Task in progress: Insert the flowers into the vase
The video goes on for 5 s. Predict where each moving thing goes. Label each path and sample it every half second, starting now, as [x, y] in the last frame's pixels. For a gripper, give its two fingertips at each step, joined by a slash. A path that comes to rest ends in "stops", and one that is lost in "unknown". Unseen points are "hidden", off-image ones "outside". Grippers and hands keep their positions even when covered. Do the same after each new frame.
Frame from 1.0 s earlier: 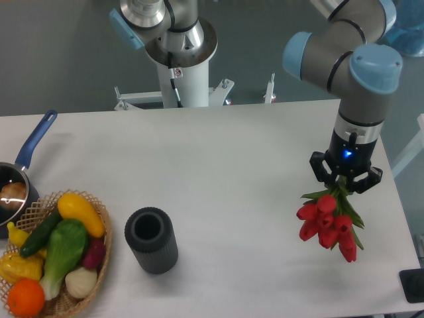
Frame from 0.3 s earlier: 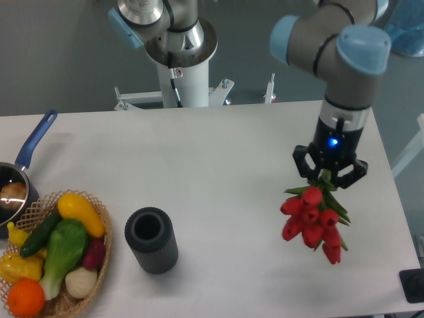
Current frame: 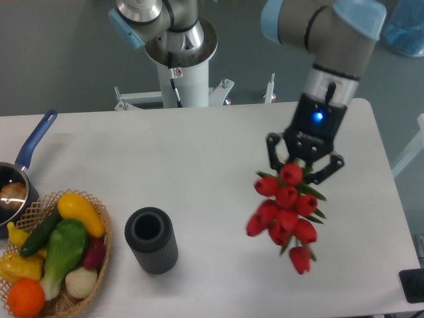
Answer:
red tulip bouquet: [288, 210] [244, 176] [207, 131] [161, 153] [133, 182] [128, 195] [123, 207] [132, 219] [143, 226] [145, 227] [138, 230]
gripper: [288, 195]/[288, 195] [235, 175]/[235, 175] [200, 148]/[200, 148] [157, 177]/[157, 177] [124, 197]/[124, 197] [115, 206]/[115, 206] [112, 214]/[112, 214] [135, 224]/[135, 224] [145, 237]/[143, 233] [166, 250]/[145, 213] [173, 248]/[150, 211]

